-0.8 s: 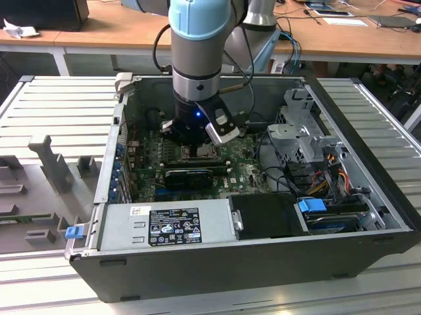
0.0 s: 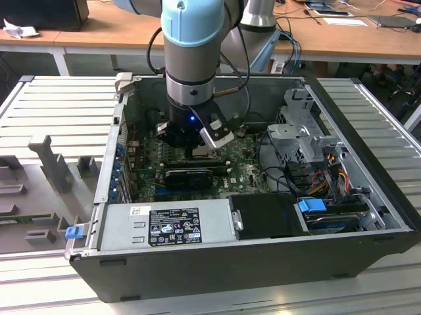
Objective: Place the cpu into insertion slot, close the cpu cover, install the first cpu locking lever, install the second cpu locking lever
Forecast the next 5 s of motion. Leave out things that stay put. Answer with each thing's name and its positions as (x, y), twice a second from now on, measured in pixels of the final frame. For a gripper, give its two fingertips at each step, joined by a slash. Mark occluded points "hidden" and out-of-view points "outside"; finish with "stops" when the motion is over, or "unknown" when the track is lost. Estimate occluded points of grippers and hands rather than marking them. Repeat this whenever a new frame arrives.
gripper: (189, 156)/(188, 156) (186, 157)/(186, 157) (185, 157)/(185, 157) (183, 157)/(183, 157) stops

